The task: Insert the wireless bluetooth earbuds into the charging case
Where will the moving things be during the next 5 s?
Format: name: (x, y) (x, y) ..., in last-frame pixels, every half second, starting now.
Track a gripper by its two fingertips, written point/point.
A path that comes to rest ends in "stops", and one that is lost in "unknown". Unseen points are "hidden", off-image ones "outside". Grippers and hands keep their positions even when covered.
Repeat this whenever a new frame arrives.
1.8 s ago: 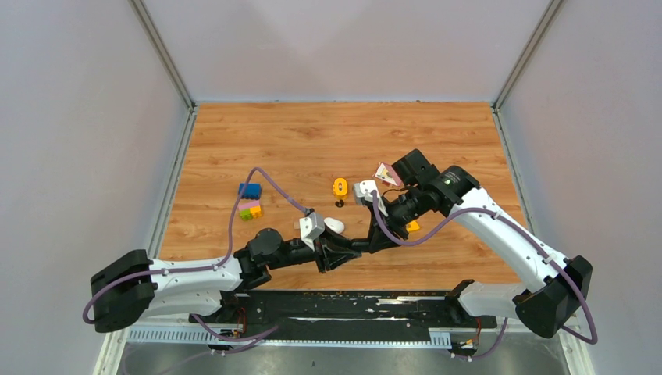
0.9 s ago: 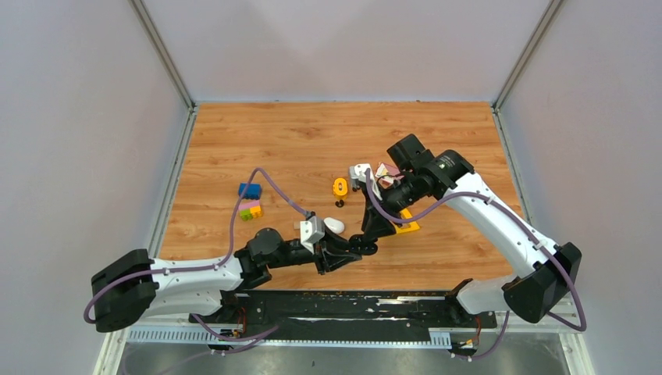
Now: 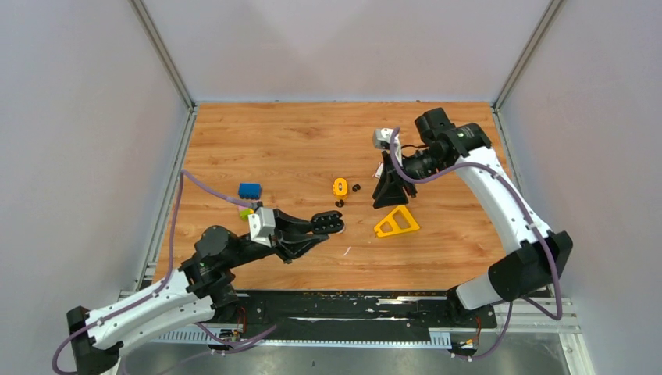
black charging case: (327, 222) (319, 214) stops
robot's left gripper: (327, 226)/(329, 235) (316, 219)/(319, 226) stops
robot's right gripper: (374, 206)/(373, 198) (361, 193)/(360, 189) (356, 174)/(356, 171) (358, 178)/(357, 174) (356, 181)/(356, 177) (356, 183)/(356, 179) (357, 187)/(356, 182) (360, 192)/(359, 189) stops

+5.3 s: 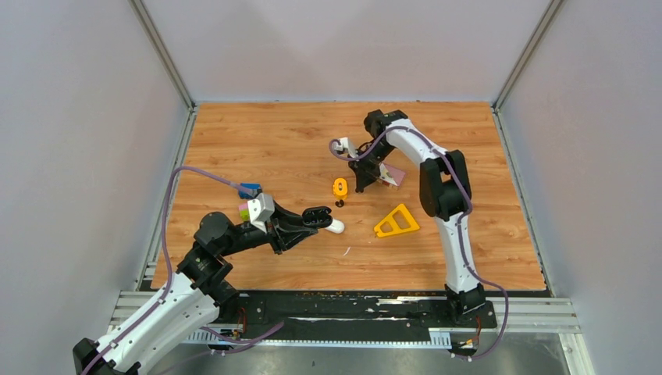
black earbud: (359, 190) (360, 195) (340, 213) hidden hidden hidden hidden hidden hidden hidden (316, 217)
robot's right gripper: (359, 189)/(359, 188) (371, 186)/(370, 184) (344, 211)/(343, 208) (326, 212)/(326, 210) (319, 219)/(319, 217) (317, 220)/(316, 218) (314, 221)/(313, 219) (316, 222)/(315, 219) (316, 224)/(315, 218) (323, 208)/(321, 201) (353, 189)/(353, 186)

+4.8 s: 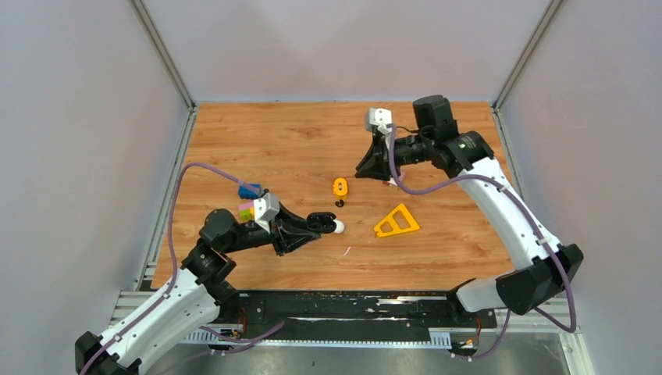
black charging case: (322, 222) (310, 219) stops
black earbud: (322, 219) (310, 215) stops
robot's left gripper: (318, 226)/(320, 233) (305, 226)/(308, 233) stops
robot's right gripper: (355, 175)/(355, 171) (351, 198)/(351, 196) (342, 208)/(342, 205) (342, 208)/(341, 203) (342, 211)/(341, 205) (342, 213)/(340, 207) (340, 210)/(338, 204) (340, 210)/(338, 204) (338, 209)/(337, 203) (337, 205)/(336, 203) (346, 202)/(345, 200)

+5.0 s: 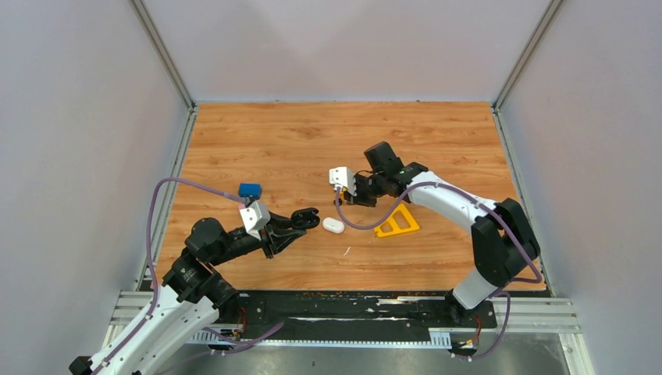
black earbud: (337, 202) (337, 202) (337, 202) (337, 202) (351, 206) (359, 220) (360, 232) stops
robot's right gripper: (347, 204)/(347, 202) (344, 206)/(346, 203) (339, 201)/(343, 198) (339, 199)/(341, 197) (350, 201)/(351, 199) (366, 222)/(365, 220) (355, 232)/(353, 227) (357, 219)/(357, 215) (359, 224)/(361, 221) (361, 224)/(363, 222) (363, 234)/(366, 231)

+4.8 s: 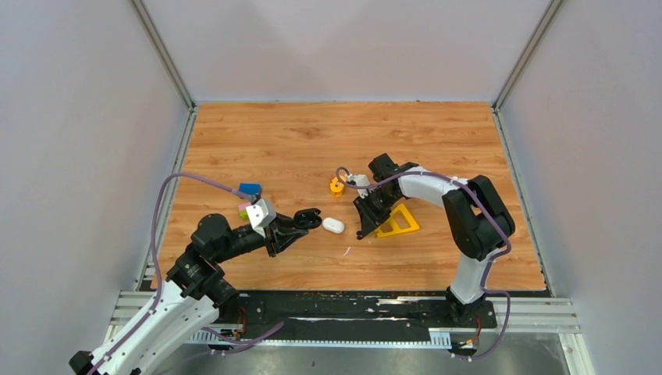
black earbud: (360, 235) (360, 235) (358, 236) (358, 236) (363, 217) hidden hidden hidden hidden hidden hidden
robot's right gripper: (363, 234)/(366, 232) (362, 234)/(364, 232) (358, 236)/(360, 234) (358, 235)/(359, 235) (366, 219)/(366, 218) (367, 214)/(366, 213) (344, 230)/(343, 229) (331, 225)/(330, 224) (328, 227)/(327, 225) stops

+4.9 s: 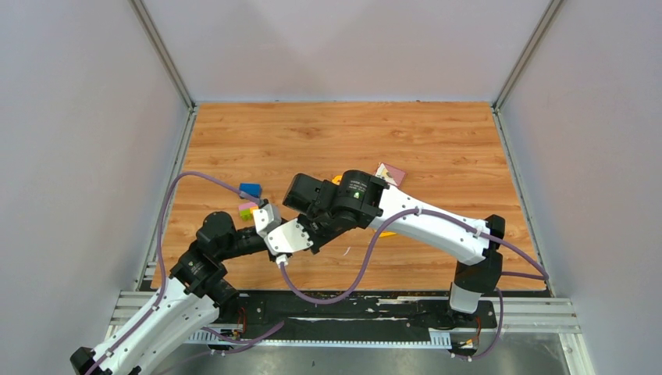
robot's right gripper: (324, 227)/(323, 226) (322, 227)/(321, 225) (321, 227)/(320, 226) (320, 225)/(319, 224) (318, 223)/(317, 221) (318, 226)/(318, 225) (322, 230)/(321, 229) (321, 228)/(320, 227) (320, 230)/(318, 225) (340, 232)/(333, 215) (329, 238)/(318, 213)

